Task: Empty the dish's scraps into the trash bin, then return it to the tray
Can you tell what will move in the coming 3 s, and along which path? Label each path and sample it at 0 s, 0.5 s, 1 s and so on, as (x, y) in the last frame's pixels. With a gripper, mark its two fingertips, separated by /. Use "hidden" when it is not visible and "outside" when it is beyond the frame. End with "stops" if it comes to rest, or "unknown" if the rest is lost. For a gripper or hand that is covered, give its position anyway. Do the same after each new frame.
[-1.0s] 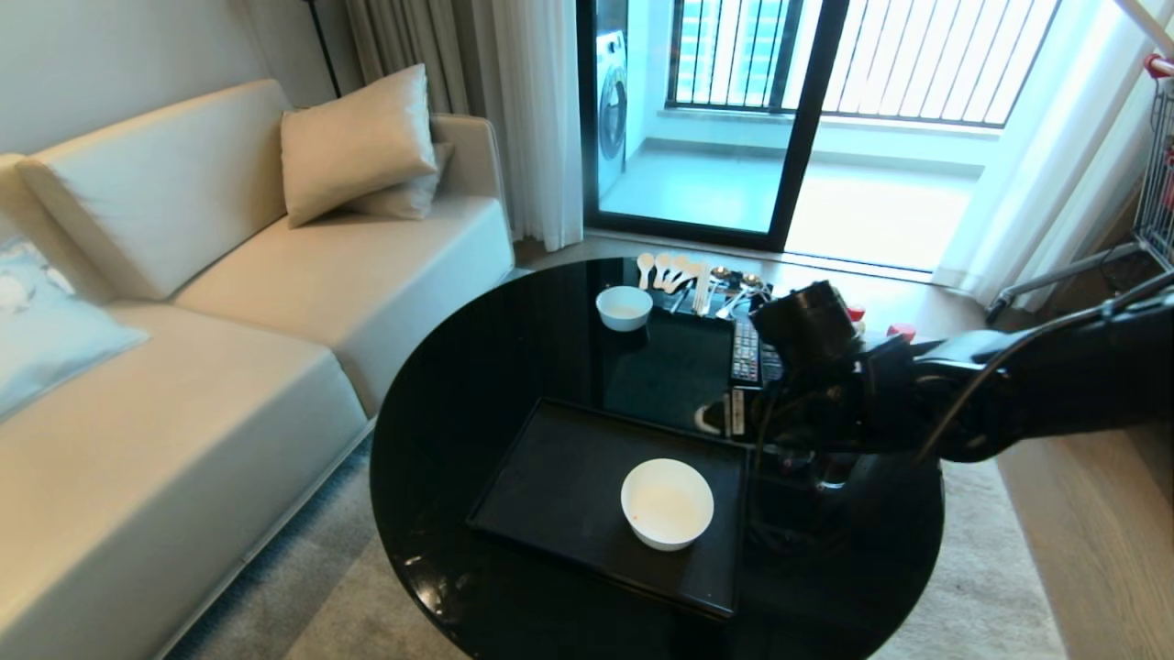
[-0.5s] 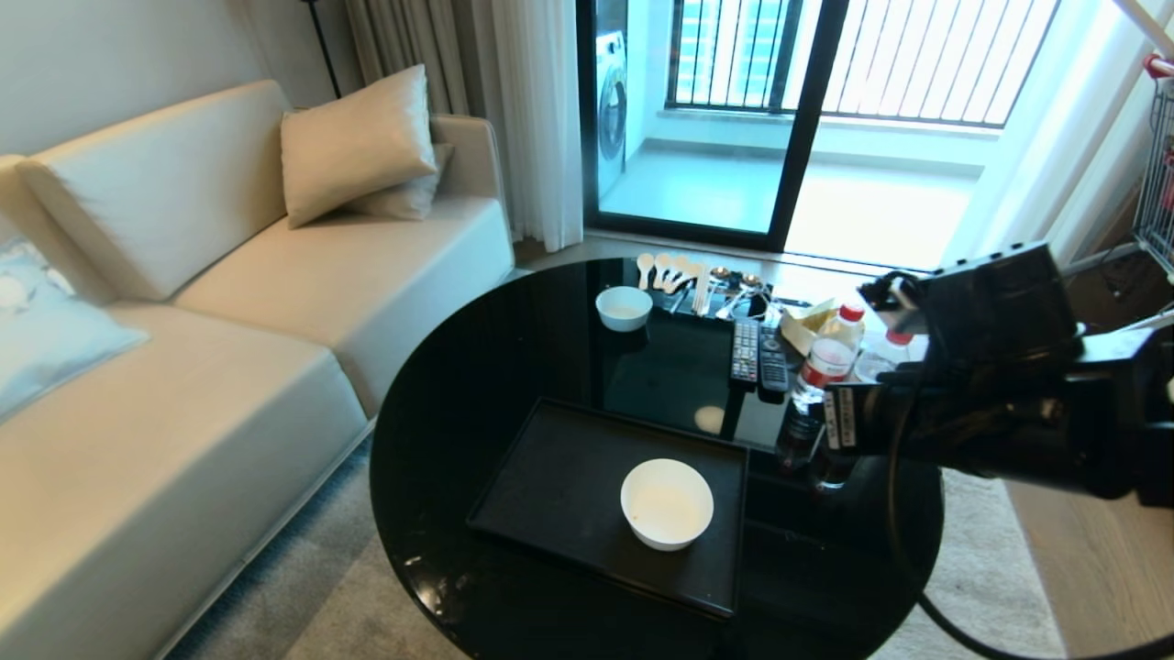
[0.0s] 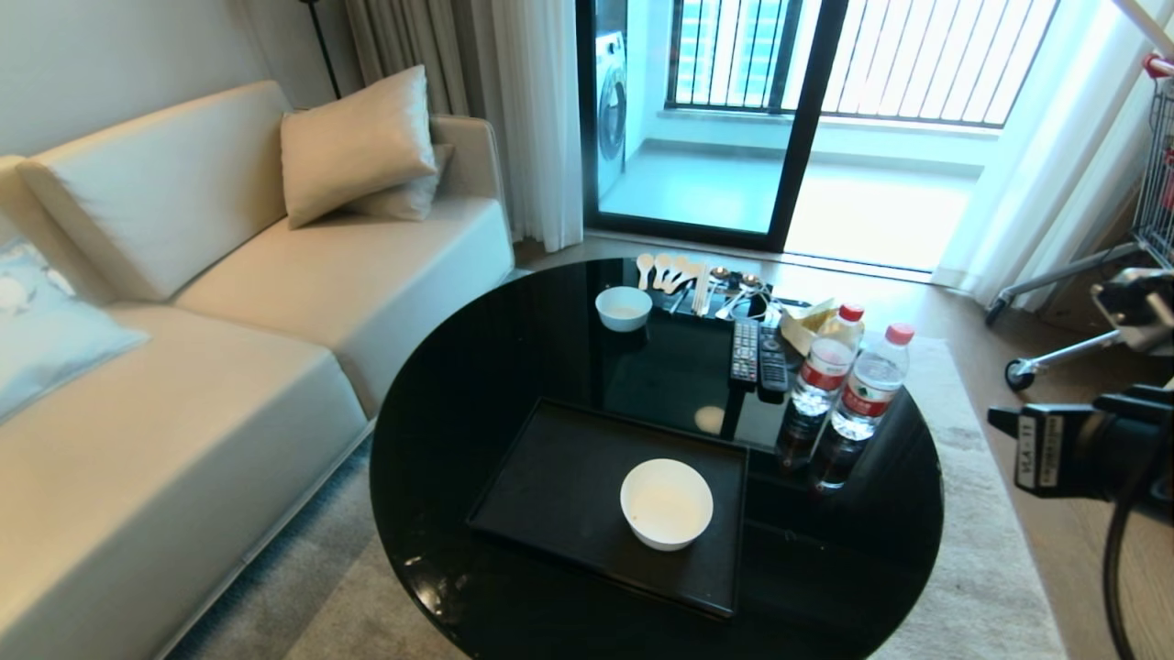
robot's right gripper: (986, 413)/(988, 413) (1118, 489)/(1121, 489) (1155, 593)/(1158, 593) outside outside outside outside

